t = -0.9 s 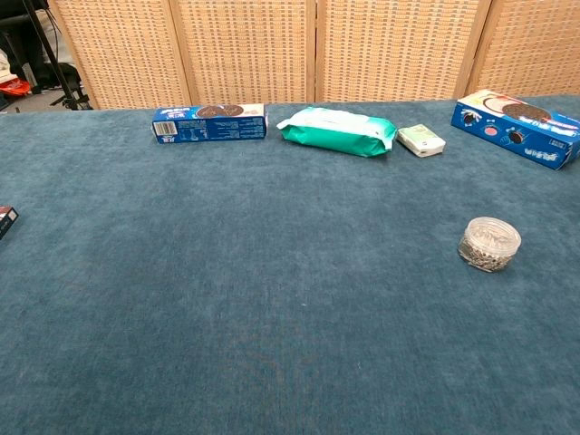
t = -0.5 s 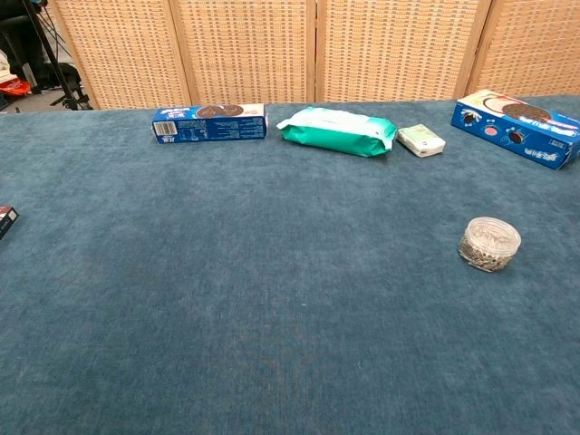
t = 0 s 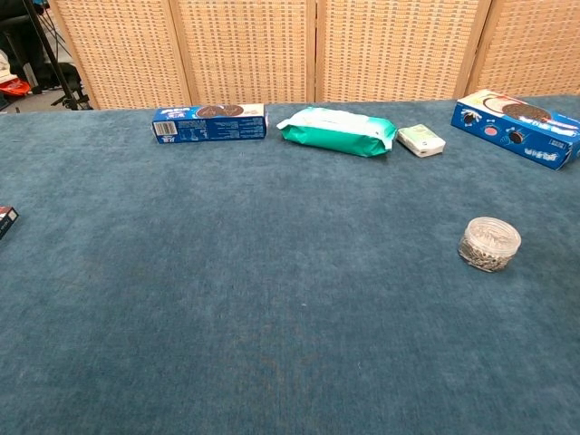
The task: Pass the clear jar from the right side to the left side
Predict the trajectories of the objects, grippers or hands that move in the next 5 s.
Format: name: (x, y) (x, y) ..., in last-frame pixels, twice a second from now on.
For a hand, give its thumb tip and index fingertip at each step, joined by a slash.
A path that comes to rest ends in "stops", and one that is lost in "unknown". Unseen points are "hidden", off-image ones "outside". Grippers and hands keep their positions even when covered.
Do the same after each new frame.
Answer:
clear jar of paper clips: (489, 245) (489, 245) (496, 254) (452, 249) (291, 281) (200, 297) (205, 308) (208, 311) (208, 311) (208, 311) (192, 297)
left robot hand: outside outside outside outside outside outside outside (3, 266)/(85, 140) (118, 328)/(216, 214) (188, 349)/(268, 274) (190, 334)/(231, 290)
right robot hand: outside (546, 260)/(475, 186) (524, 272)/(485, 230) (476, 269)/(447, 224) (315, 306)/(287, 251) (222, 319)/(201, 267) (293, 235)/(247, 125) outside outside outside outside

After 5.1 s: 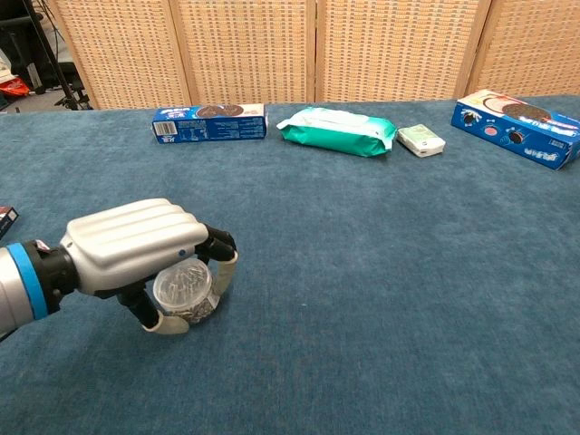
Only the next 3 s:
clear jar of paper clips: (187, 292) (26, 261) hidden hidden hidden hidden hidden
left robot hand: (187, 328)/(217, 292) (23, 299)/(54, 265) outside outside outside outside outside

